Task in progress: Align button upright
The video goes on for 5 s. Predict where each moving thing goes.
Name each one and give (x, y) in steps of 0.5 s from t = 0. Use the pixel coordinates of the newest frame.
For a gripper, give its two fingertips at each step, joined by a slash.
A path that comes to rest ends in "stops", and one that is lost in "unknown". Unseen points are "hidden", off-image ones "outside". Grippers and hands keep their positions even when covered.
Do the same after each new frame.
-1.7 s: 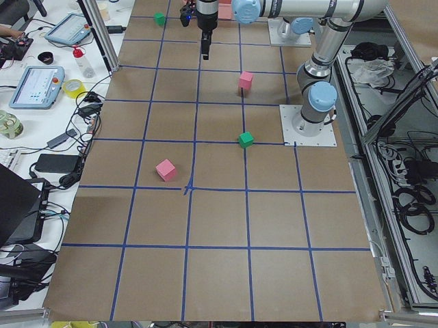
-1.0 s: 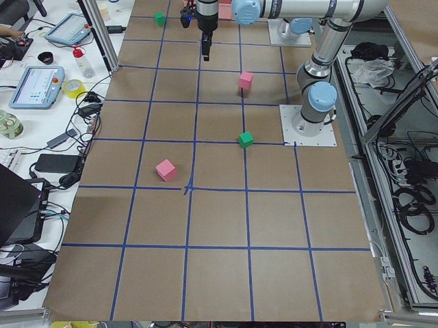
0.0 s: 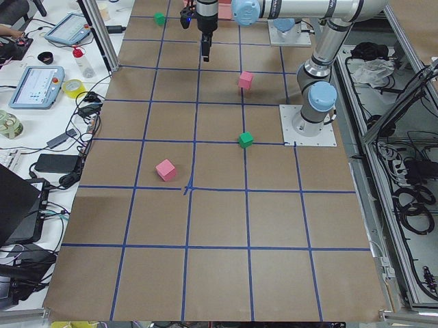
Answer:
robot's right gripper: outside outside outside (206, 0)/outside (205, 4)/outside (205, 6)/outside (206, 7)/(207, 0) (207, 9)/(209, 2) (207, 9)/(208, 1) (207, 9)/(207, 3) (207, 8)/(207, 6)

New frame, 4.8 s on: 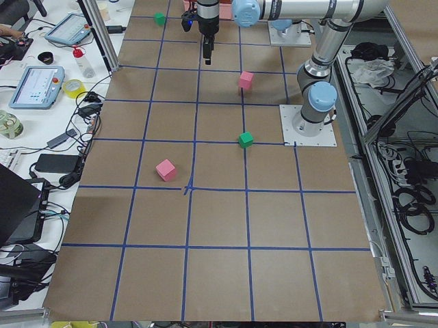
robot's left gripper: (209, 65)/(211, 52) (209, 65)/(211, 52) (209, 65)/(211, 52) (209, 65)/(211, 52) (209, 65)/(211, 52) (209, 65)/(211, 52) (208, 65)/(211, 51) (210, 66)/(213, 52) (212, 64)/(215, 51) (226, 64)/(228, 50) (238, 67)/(239, 54)
robot's right gripper: (207, 9)/(207, 5) (206, 7)/(207, 4) (204, 0)/outside outside (189, 1)/outside (191, 30)/(193, 27) (195, 56)/(197, 53) (196, 65)/(198, 62) (199, 67)/(200, 64) (200, 68)/(201, 65) (201, 70)/(203, 66)

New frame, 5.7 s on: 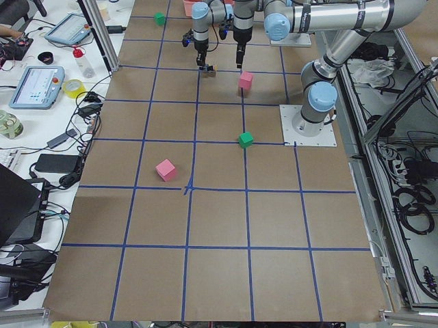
robot's left gripper: (239, 69)/(242, 56) (241, 74)/(243, 62) (239, 72)/(241, 59) (232, 72)/(234, 59) (226, 72)/(228, 60) (223, 71)/(225, 58) (221, 71)/(224, 59) (217, 73)/(219, 61) (214, 74)/(216, 63) (214, 74)/(215, 67) (216, 72)/(216, 67)
robot's right gripper: (203, 70)/(204, 67) (202, 71)/(205, 64) (195, 53)/(198, 44) (196, 17)/(198, 9) outside outside outside outside outside stops

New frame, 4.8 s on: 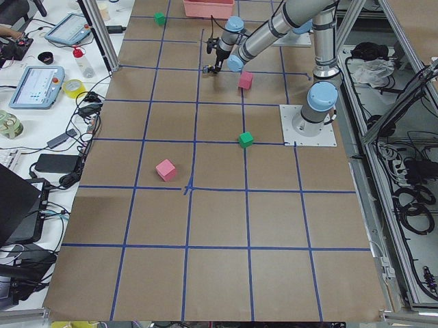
yellow-capped push button: (210, 69) (216, 63) (221, 58) hidden hidden hidden hidden hidden hidden hidden hidden
robot's left gripper: (215, 74)/(216, 69) (221, 66)/(221, 60) (228, 58)/(225, 52) (226, 56)/(222, 52) (225, 56)/(220, 52) (224, 55)/(218, 52) (223, 58)/(217, 55) (222, 58)/(216, 55) (223, 60)/(212, 56) (211, 62)/(196, 55) (191, 65)/(182, 50)

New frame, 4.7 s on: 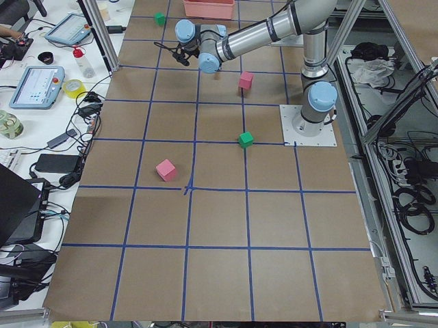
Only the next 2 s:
robot's left gripper: (201, 60)/(188, 50) (187, 73)/(182, 57) (191, 79)/(191, 65) (195, 69)/(194, 56) (198, 63)/(198, 48)

